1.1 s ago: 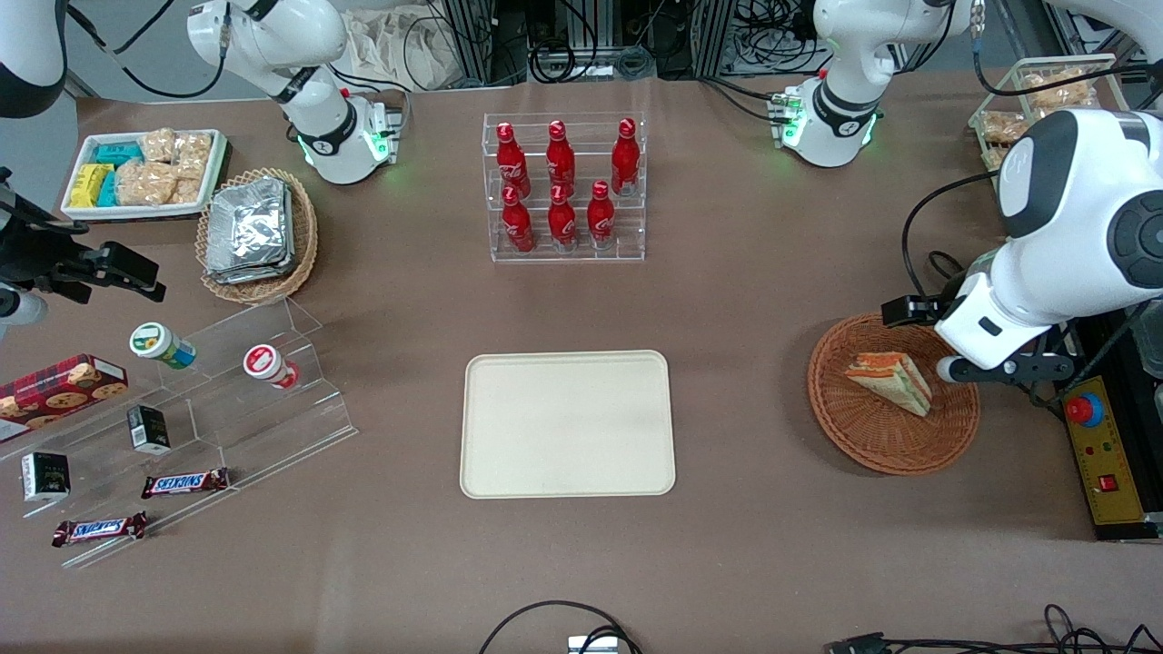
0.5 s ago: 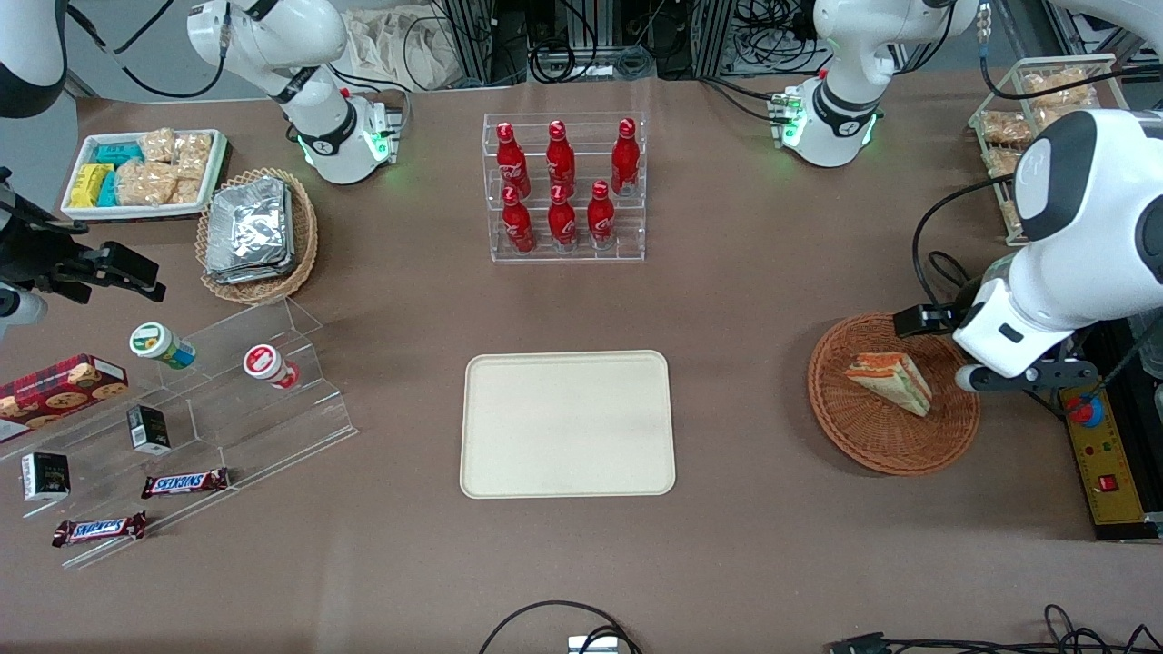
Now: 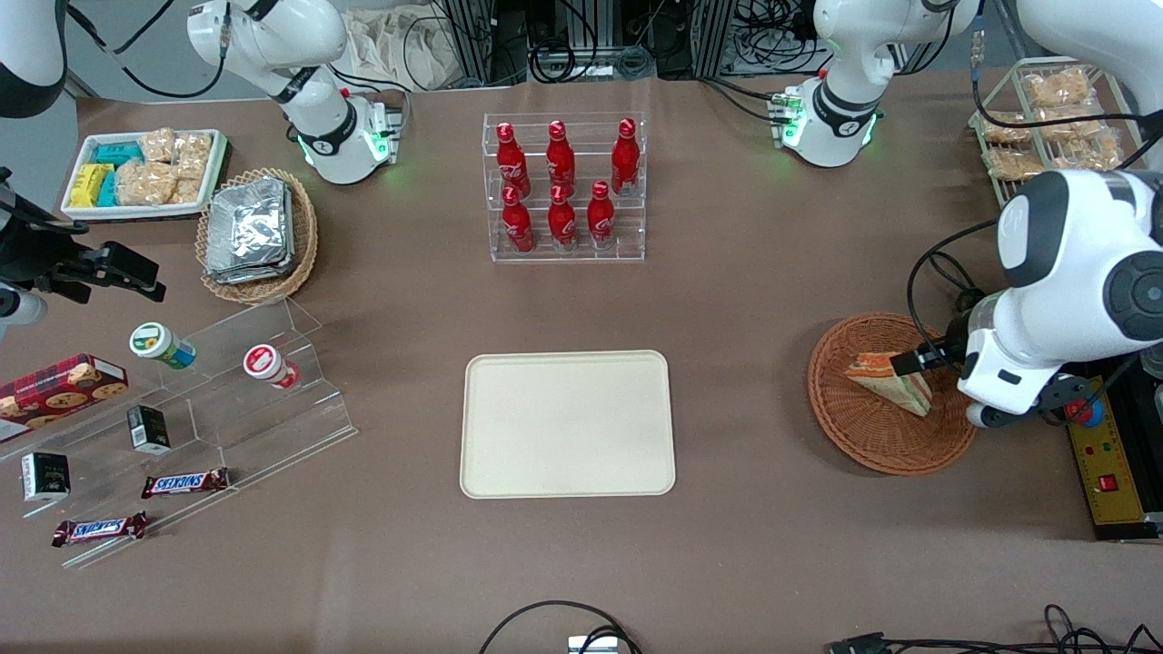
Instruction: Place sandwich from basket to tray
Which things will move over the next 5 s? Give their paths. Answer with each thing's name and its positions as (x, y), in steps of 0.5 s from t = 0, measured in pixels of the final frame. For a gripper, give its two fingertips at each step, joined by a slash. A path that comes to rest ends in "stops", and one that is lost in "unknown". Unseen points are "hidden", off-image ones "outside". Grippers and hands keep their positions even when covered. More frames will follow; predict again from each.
triangular sandwich: (890, 380) (890, 380) (890, 380) (890, 380) (890, 380) (892, 371) (896, 358) (816, 362) (682, 362) (637, 378) (622, 387)
gripper: (900, 364)/(958, 343) (895, 360)/(940, 327) (895, 390)/(916, 343) (903, 393)/(915, 345) (895, 388)/(904, 341) (889, 379)/(898, 348) (898, 356)/(906, 347) (831, 351)/(841, 345) (661, 322)/(672, 320) (613, 352)/(623, 351) (623, 364)/(632, 364)

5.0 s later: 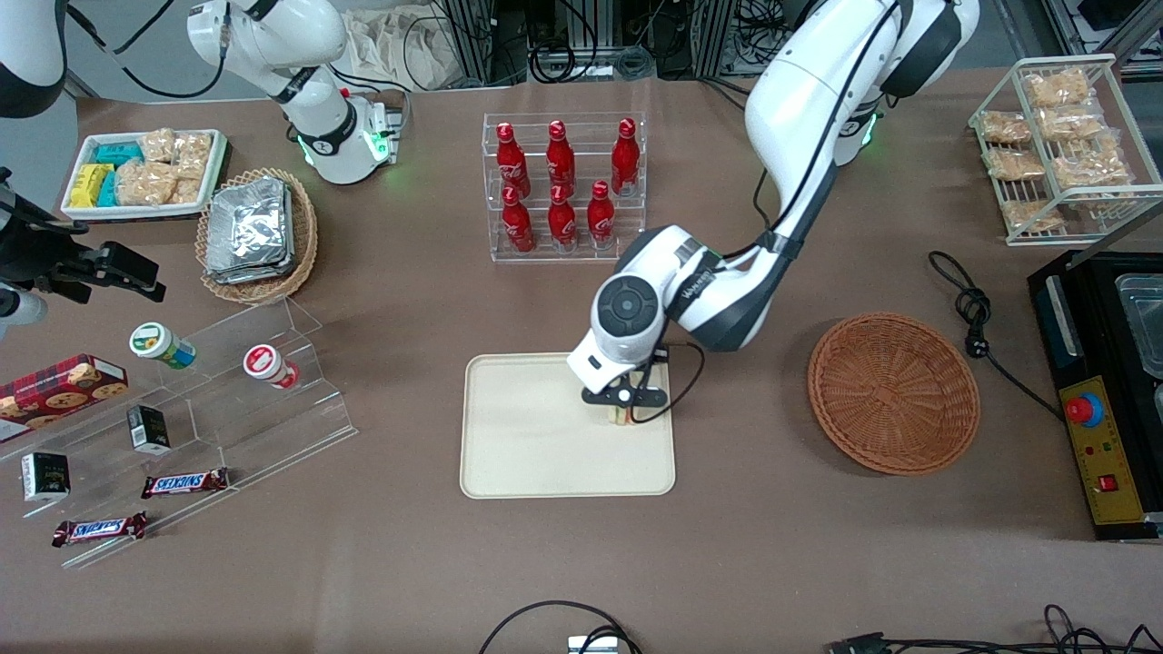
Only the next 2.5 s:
triangular sandwich: (622, 387) (641, 410) stops
gripper: (624, 365)/(634, 366) (638, 388)/(654, 388) (622, 371)/(673, 371) (670, 290)/(729, 295) (815, 274)/(881, 282) unknown

